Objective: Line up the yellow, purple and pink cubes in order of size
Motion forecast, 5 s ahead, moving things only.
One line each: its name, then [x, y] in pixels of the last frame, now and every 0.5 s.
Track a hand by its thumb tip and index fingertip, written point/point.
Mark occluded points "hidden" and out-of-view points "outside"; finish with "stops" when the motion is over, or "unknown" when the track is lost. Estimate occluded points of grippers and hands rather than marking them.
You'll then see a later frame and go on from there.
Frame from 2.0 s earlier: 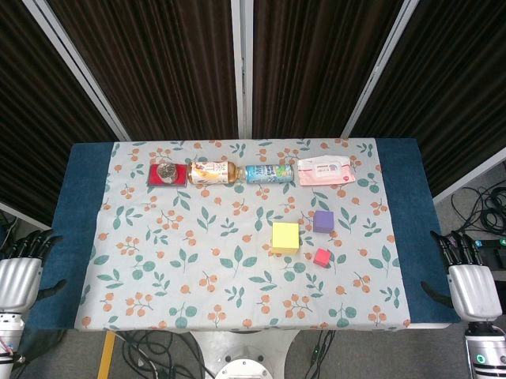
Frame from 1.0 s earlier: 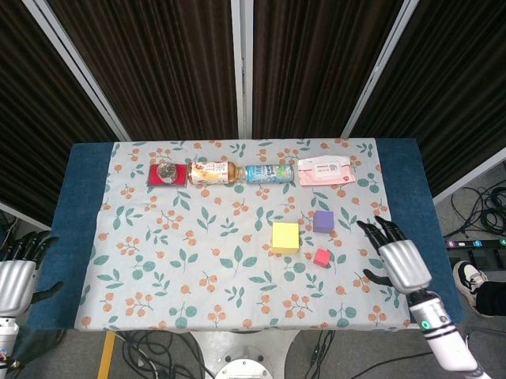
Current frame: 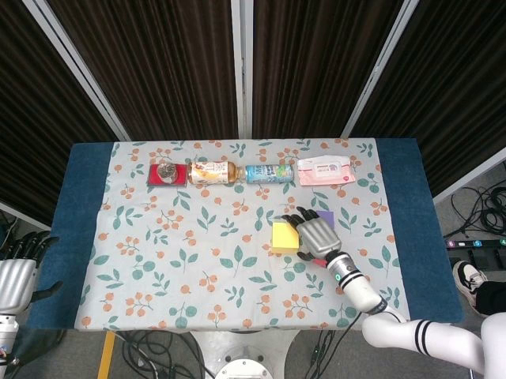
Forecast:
yellow cube: [285, 238] [272, 235] [241, 226] [236, 223] stops
purple cube: [323, 222] [323, 222] [323, 222] [323, 222] [323, 222] [323, 222] [323, 222] [320, 221] [304, 222] [279, 223] [269, 223]
right robot hand: [298, 253]/[282, 216] [282, 248]/[270, 218] [252, 239]/[239, 209] [256, 235]/[243, 203] [308, 227]/[297, 195] [333, 230]/[324, 201] [329, 230]/[321, 205] [325, 231]/[318, 208] [309, 231]/[302, 210] [285, 232]/[276, 210] [274, 232]/[265, 211]

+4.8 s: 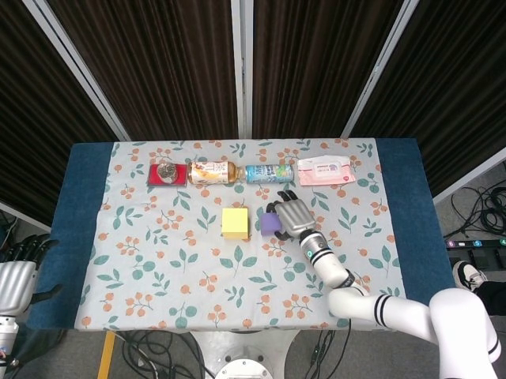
purple cube: [270, 223] [266, 223] [263, 224] [262, 224] [262, 224] [262, 224] [262, 224] [259, 224] [256, 225] stops
right robot hand: [276, 232]/[267, 211] [271, 231]/[262, 210] [269, 232]/[260, 211] [267, 232]/[258, 211] [266, 231]/[258, 208] [286, 235]/[277, 210] [287, 241]/[277, 216] [281, 245]/[270, 220] [277, 247]/[266, 222] stops

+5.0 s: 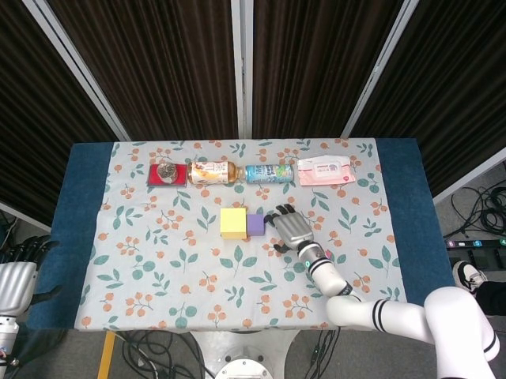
pink cube: [322, 257] [322, 257] [322, 257] [322, 257] [322, 257] [317, 256] [298, 238] [281, 227] [276, 227] [272, 226] [271, 225]
right robot hand: [274, 246]/[265, 221] [291, 247]/[279, 222] [313, 253]/[297, 228] [327, 262]/[311, 243] [326, 263]/[310, 245] [323, 263]/[308, 243] [303, 246]/[293, 230] [285, 235]/[278, 218] [280, 233]/[273, 217] [276, 232]/[269, 215] [283, 233]/[274, 210]

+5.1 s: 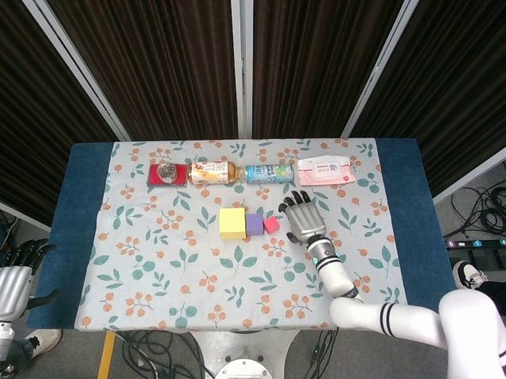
right robot hand: [288, 234]/[280, 210] [293, 243]/[283, 220] [287, 248]/[277, 222] [284, 243]/[275, 213] [276, 238]/[265, 205] [269, 235]/[259, 201] [266, 232]/[257, 199] [278, 230]/[268, 195] [278, 227]/[267, 192] [276, 225]/[266, 190] [302, 225]/[295, 189]

